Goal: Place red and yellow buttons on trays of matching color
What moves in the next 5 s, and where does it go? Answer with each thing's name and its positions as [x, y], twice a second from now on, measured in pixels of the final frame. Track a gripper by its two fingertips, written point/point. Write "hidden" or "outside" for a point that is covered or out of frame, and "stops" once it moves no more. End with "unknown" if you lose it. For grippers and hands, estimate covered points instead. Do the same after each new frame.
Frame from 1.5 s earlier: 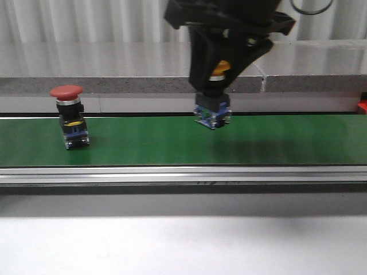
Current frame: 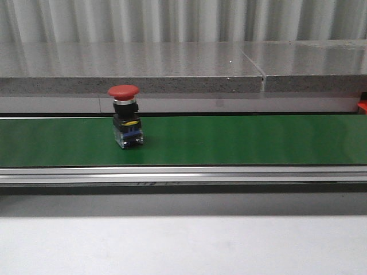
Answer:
red push button: [126, 117] [143, 117] [159, 116] [176, 116] [195, 116] [213, 116] [231, 116] [249, 116] [267, 115] [296, 98] [332, 69]
black robot gripper: outside outside outside outside outside outside outside [341, 73]/[366, 72] [295, 94]/[328, 90] [290, 87]/[323, 83] [320, 58]/[346, 56]

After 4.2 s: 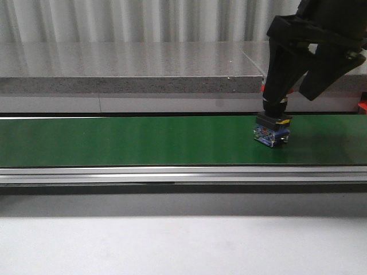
red push button: [274, 115] [310, 87] [346, 58] hidden hidden hidden hidden hidden hidden hidden hidden
black robot gripper: [272, 104]/[309, 99] [302, 75]/[332, 72] [331, 46]/[356, 45] outside outside outside outside outside outside outside outside

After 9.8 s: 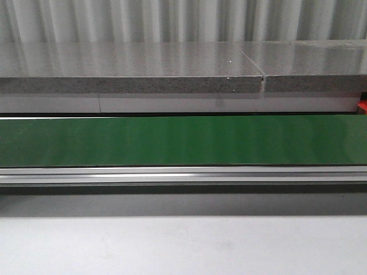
red push button: hidden hidden hidden hidden hidden hidden [0, 130] [5, 125] [18, 124] [34, 124] [51, 124]

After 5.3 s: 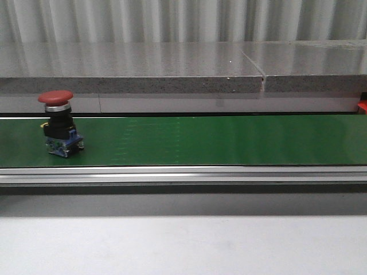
red push button: [61, 124] [80, 123] [99, 123] [117, 123] [136, 123] [154, 123] [170, 123] [185, 120] [198, 116] [212, 112] [266, 59]
yellow push button: hidden hidden hidden [1, 116] [5, 112] [19, 112] [33, 111] [48, 111] [64, 111] [80, 111] [96, 111]
black robot gripper: outside outside outside outside outside outside [219, 74]/[264, 78] [213, 81]/[254, 83] [204, 92]/[236, 91] [194, 104]/[218, 99] [249, 47]/[274, 49]

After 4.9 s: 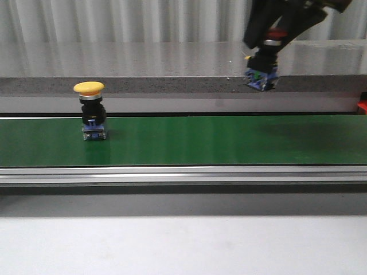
yellow push button: [92, 111] [109, 111] [124, 111] [141, 111] [159, 111] [175, 110] [192, 110] [209, 110] [226, 110] [243, 109] [259, 109]
black robot gripper: [249, 47]/[274, 49] outside outside outside outside outside outside outside outside outside [317, 28]/[355, 19]

